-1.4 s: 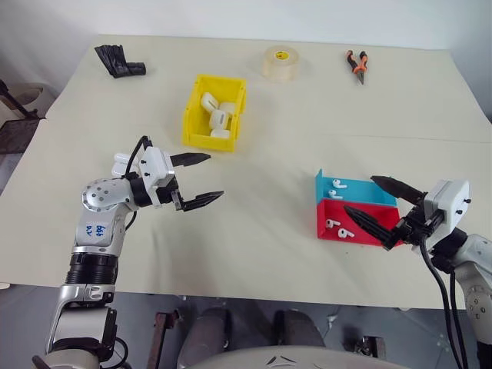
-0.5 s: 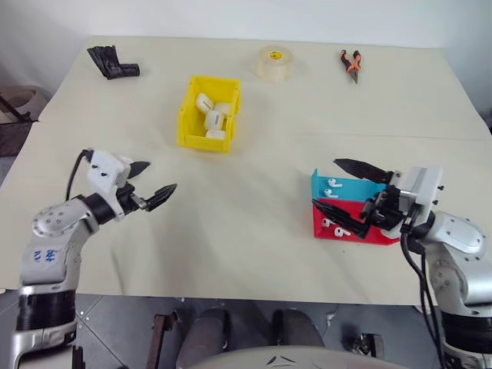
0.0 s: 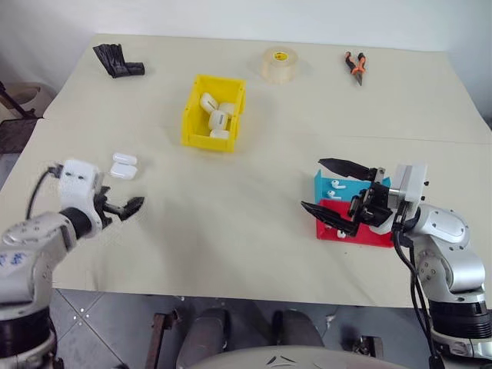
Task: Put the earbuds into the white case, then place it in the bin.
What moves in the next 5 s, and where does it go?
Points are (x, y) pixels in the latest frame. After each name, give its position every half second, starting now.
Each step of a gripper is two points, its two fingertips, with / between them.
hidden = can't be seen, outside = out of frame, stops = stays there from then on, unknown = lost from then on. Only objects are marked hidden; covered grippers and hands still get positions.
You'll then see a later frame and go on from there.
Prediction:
white earbud case: (124, 166) (122, 166) (120, 166) (120, 167) (141, 172) (219, 188) (254, 203) (288, 218) (303, 224) stops
left gripper: (110, 188)/(144, 198) (110, 177)/(141, 189) (110, 167)/(138, 181) (112, 162)/(137, 177) (136, 169)/(157, 185) (217, 180)/(232, 207) (254, 191)/(263, 223) (290, 203)/(294, 238) (305, 208)/(308, 245) stops
right gripper: (318, 161)/(301, 202) (319, 159)/(300, 200) (319, 158)/(300, 197) (319, 158)/(300, 196) (328, 159)/(307, 197) (355, 165)/(334, 204) (359, 185)/(342, 223) (364, 206)/(350, 243) (363, 214)/(352, 246) (357, 220)/(348, 243) (351, 226)/(344, 239)

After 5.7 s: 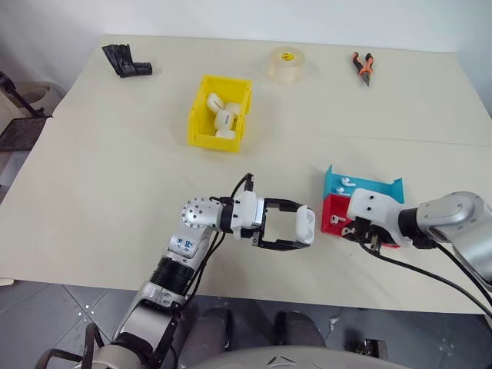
white earbud case: (305, 224) (298, 214) (300, 205) (300, 202) (301, 198) (297, 200) (293, 201) stops
white earbud: (348, 232) (333, 182) hidden hidden hidden hidden hidden (330, 275) stops
left gripper: (307, 208)/(310, 245) (301, 198)/(304, 235) (303, 190)/(307, 228) (303, 187)/(307, 225) (303, 185)/(308, 222) (299, 186)/(306, 223) (295, 186)/(302, 223) (293, 189)/(300, 226) (296, 191)/(304, 228) stops
right gripper: (348, 228)/(343, 236) (331, 175)/(324, 188) (325, 165)/(315, 181) (320, 164)/(307, 184) (315, 164)/(300, 186) (343, 173)/(324, 205) (370, 191)/(352, 227) (368, 202)/(357, 241) (341, 204)/(337, 240) (337, 210)/(335, 237) (336, 213)/(335, 229)

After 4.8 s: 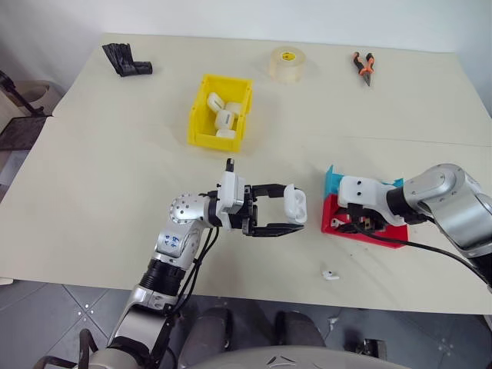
white earbud case: (295, 204) (295, 204) (295, 204) (294, 204) (293, 204) (290, 199) (292, 189) stops
white earbud: (337, 223) (337, 223) (335, 222) (334, 221) (335, 218) (342, 199) (323, 171) (313, 168) (305, 168) (306, 171) (306, 175)
left gripper: (296, 189)/(304, 227) (296, 189)/(304, 227) (296, 189)/(304, 227) (296, 189)/(304, 227) (295, 189)/(303, 227) (291, 185)/(299, 222) (293, 176)/(301, 213) stops
right gripper: (337, 212)/(336, 229) (334, 214)/(333, 228) (333, 215)/(331, 227) (333, 215)/(329, 226) (334, 213)/(330, 223) (341, 192)/(335, 204) (321, 163)/(313, 176) (312, 161)/(305, 173) (304, 161)/(297, 171) (305, 165)/(298, 176) (306, 169)/(299, 180)

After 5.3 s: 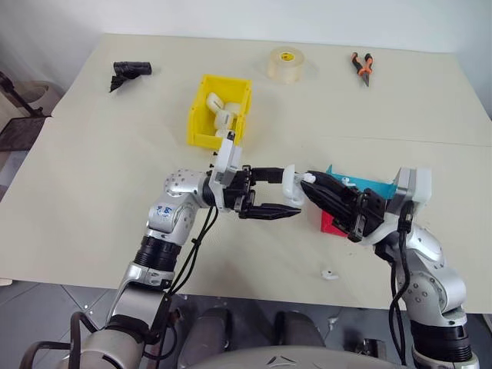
white earbud case: (294, 186) (292, 190) (295, 192) (295, 192) (288, 194) stops
white earbud: (307, 178) (300, 181) (301, 186) (302, 185) (295, 187) stops
white earbud: (347, 182) hidden hidden hidden (348, 182) (347, 181) (348, 181) (345, 181) (339, 179) stops
white earbud: hidden hidden hidden hidden (342, 191) (341, 190) (342, 189) (340, 186) (334, 184) (333, 182) (332, 179)
right gripper: (307, 171)/(300, 183) (298, 172)/(291, 192) (301, 176)/(294, 208) (337, 186)/(325, 222) (389, 186)/(368, 219) (386, 166)/(367, 196) (354, 166)/(346, 192) (345, 172)/(341, 190) (343, 176)/(340, 187) (340, 174)/(337, 185) (336, 173)/(333, 183)

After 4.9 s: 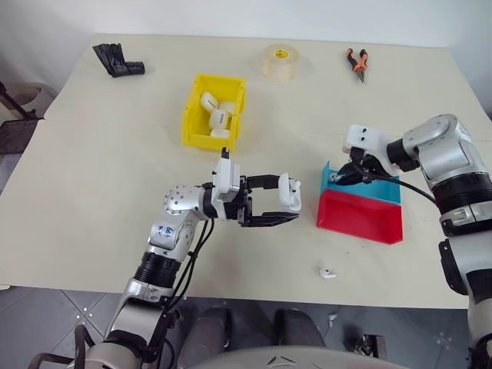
white earbud case: (290, 194) (290, 194) (290, 194) (291, 189) (292, 182) (294, 184) (296, 185) (297, 184) (292, 176) (284, 195) (287, 202)
white earbud: (295, 185) (295, 185) (295, 185) (296, 181) (298, 175) (299, 177) (301, 178) (302, 176) (298, 168) (291, 186) hidden
white earbud: (337, 178) (335, 177) (336, 174) (329, 169) (313, 171) (309, 177) (305, 183) (303, 186) (298, 183) (289, 200) hidden
left gripper: (291, 181)/(299, 215) (291, 181)/(299, 215) (291, 181)/(299, 215) (292, 176)/(300, 211) (294, 171)/(301, 205) (296, 173)/(303, 205) (297, 175)/(305, 206) (297, 174)/(306, 205) (293, 165)/(301, 197) (287, 182)/(288, 213) (291, 187)/(290, 219)
right gripper: (337, 173)/(334, 183) (335, 174)/(331, 183) (337, 170)/(333, 179) (329, 162)/(326, 172) (313, 163)/(309, 173) (309, 169)/(305, 179) (306, 175)/(301, 186) (305, 181)/(297, 194) (310, 186)/(295, 208) (319, 191)/(312, 203) (285, 194)/(282, 199)

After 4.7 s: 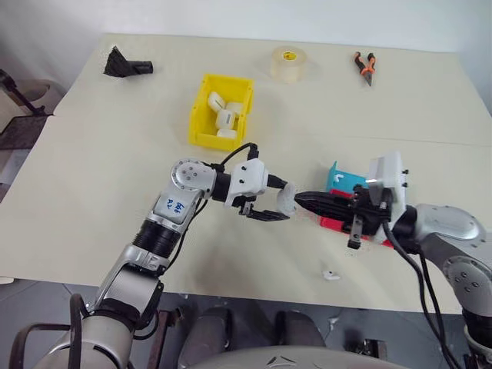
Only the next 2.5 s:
white earbud case: (287, 200) (287, 203) (294, 194) (268, 162) (241, 129) (226, 111)
left gripper: (291, 186)/(290, 218) (291, 188)/(290, 220) (297, 179)/(298, 211) (267, 142)/(279, 168) (238, 105)/(260, 125) (226, 79)/(252, 100)
right gripper: (297, 194)/(294, 199) (277, 194)/(274, 198) (316, 210)/(314, 214) (346, 192)/(331, 205) (377, 174)/(348, 196) (392, 164)/(356, 191)

